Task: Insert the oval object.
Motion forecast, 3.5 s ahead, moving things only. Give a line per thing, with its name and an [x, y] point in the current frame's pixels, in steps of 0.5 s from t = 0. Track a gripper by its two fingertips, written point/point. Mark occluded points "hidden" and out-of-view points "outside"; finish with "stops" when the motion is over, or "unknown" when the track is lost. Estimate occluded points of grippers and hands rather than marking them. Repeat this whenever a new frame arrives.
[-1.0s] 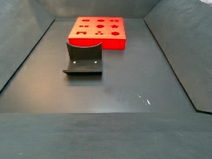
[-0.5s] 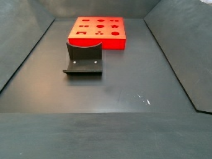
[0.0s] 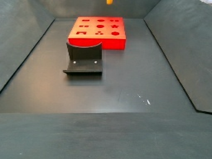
orange oval peg: [110, 1] [110, 5] [105, 5] [100, 6] [100, 7] [101, 10] [100, 13] [100, 16]
robot gripper: outside outside outside [101, 2]/[98, 1] [102, 4]/[99, 2] [101, 7]/[100, 5] [100, 11]/[101, 9] [100, 14]/[101, 12]

